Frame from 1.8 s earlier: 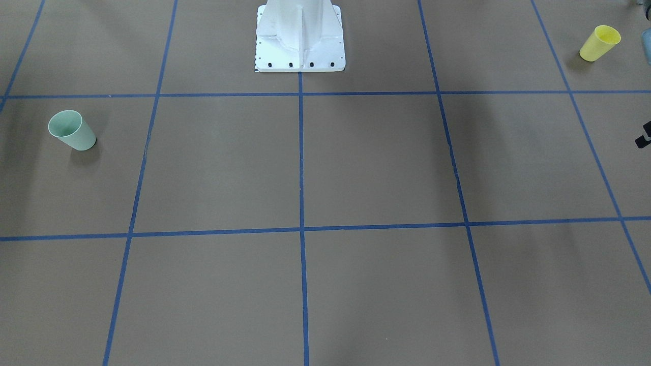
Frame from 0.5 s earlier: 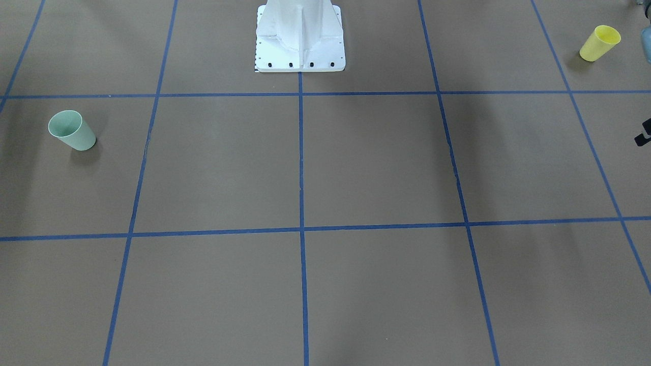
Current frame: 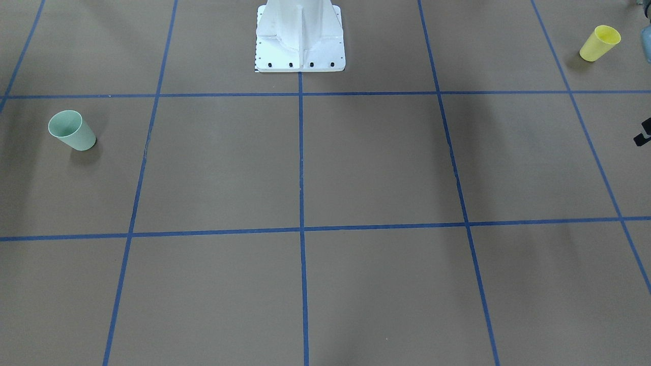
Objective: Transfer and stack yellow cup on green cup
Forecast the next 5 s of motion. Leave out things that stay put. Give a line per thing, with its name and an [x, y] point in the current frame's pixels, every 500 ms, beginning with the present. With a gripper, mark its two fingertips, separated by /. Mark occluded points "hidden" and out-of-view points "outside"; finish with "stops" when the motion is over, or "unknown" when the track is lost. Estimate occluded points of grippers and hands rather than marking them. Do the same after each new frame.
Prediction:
robot's left gripper: outside/[637, 143] outside/[621, 147] [647, 139]/[618, 149] [623, 136]/[606, 158] [603, 121]/[595, 148] [591, 86]/[595, 115] [587, 54]/[601, 79] [578, 42]/[597, 63] [567, 33]/[585, 54] [578, 28]/[597, 48] [570, 30]/[589, 50]

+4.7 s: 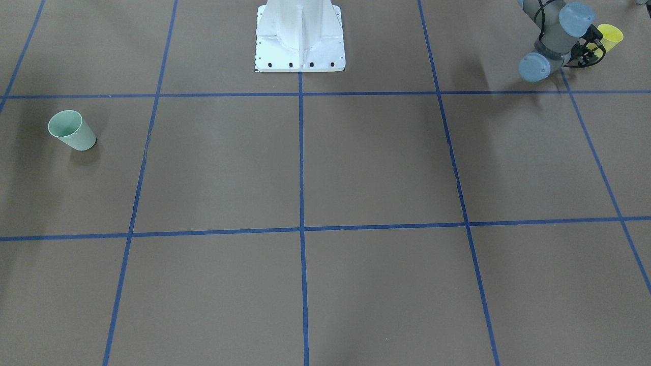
yellow cup: [602, 42] [602, 42] [601, 42] [601, 43] [602, 43] [604, 43] [605, 43] [614, 39] [629, 36] [643, 42] [648, 68]
robot's left gripper: [575, 29]/[594, 49] [572, 29]/[590, 50] [580, 31]/[598, 52] [592, 31]/[611, 51] [594, 33]/[612, 54] [592, 37]/[611, 57] [593, 38]/[609, 57] [601, 39]/[614, 54] [619, 28]/[632, 43] [644, 36]/outside [649, 63]/outside

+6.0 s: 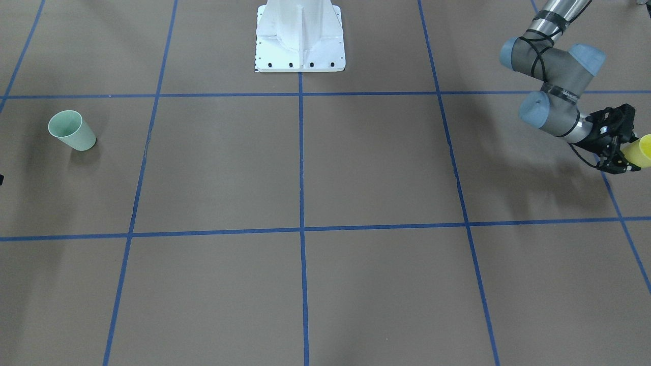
yellow cup: [641, 153] [563, 178] [485, 204] [409, 218] [344, 202] [299, 182] [280, 156] [279, 153] [276, 148] [272, 144] [270, 140]
robot's left gripper: [641, 147]/[637, 170] [599, 195]/[587, 217] [513, 225]/[490, 237] [416, 224]/[387, 227] [353, 212]/[324, 205] [310, 194]/[287, 178] [291, 174]/[274, 155] [289, 169]/[273, 150] [286, 164]/[270, 145] [283, 161]/[267, 141] [279, 156]/[263, 137]
robot's right gripper: [3, 186]/outside [6, 199]/outside [9, 212]/outside [38, 224]/outside [104, 229]/[60, 238] [194, 201]/[152, 211] [245, 171]/[204, 181] [263, 154]/[224, 166] [268, 145]/[231, 157] stops

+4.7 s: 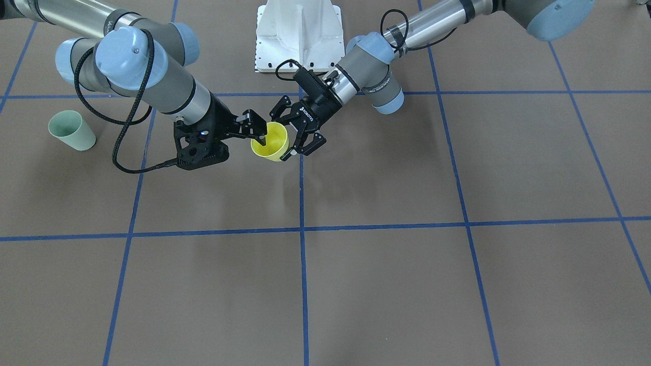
yellow cup: [271, 141] [269, 139] [268, 137] [268, 135] [268, 133] [263, 132] [217, 135] [171, 137] [125, 130] [78, 117] [31, 105]
robot's left gripper: [280, 158]/[265, 139] [278, 155]/[263, 136] [278, 154]/[262, 134] [277, 153]/[262, 134] [277, 152]/[261, 133] [279, 148]/[257, 121] [279, 143]/[256, 116] [278, 143]/[255, 115] [320, 181]/[289, 158] [364, 222]/[328, 203] [375, 231]/[338, 212]
robot's right gripper: [269, 146]/[234, 155] [271, 145]/[240, 153] [268, 145]/[249, 151] [268, 145]/[252, 150] [266, 145]/[257, 147] [262, 142]/[261, 143] [245, 144]/[243, 144] [171, 152]/[169, 152] [84, 126]/[82, 126] [30, 104]/[28, 104] [12, 106]/[10, 105]

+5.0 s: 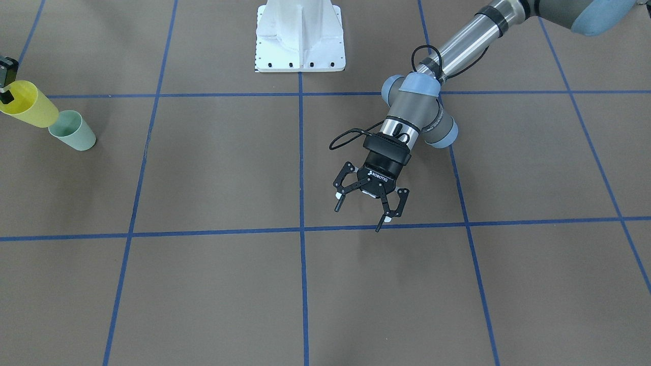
yellow cup: [29, 105] [38, 107] [44, 108] [48, 109] [49, 112] [65, 123] stops
robot's left gripper: [375, 231]/[338, 212] [375, 231]/[338, 213] [375, 232]/[339, 213] [376, 232]/[339, 214] [376, 232]/[339, 214] [376, 232]/[339, 214] [393, 247]/[355, 231] [478, 290]/[434, 279] [572, 292]/[523, 290] outside/[602, 266] outside
robot's right gripper: [12, 106]/[10, 105] [23, 110]/[22, 110] [30, 111]/[29, 111] [34, 113]/[33, 113] [35, 115]/[33, 115] [43, 117]/[28, 115] [44, 122]/[9, 119] [14, 167]/outside outside outside outside

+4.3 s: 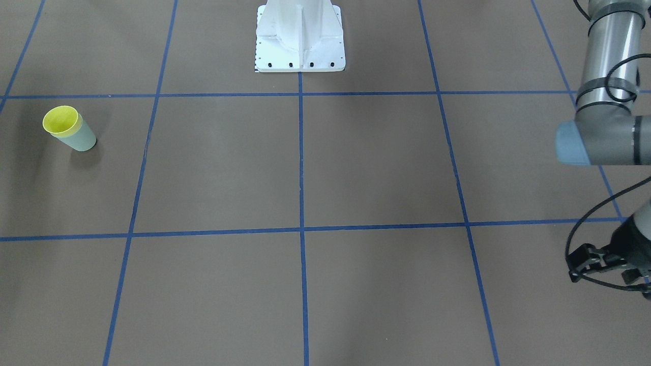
robot's left gripper: [620, 280]/[571, 277] outside outside outside outside outside outside stops

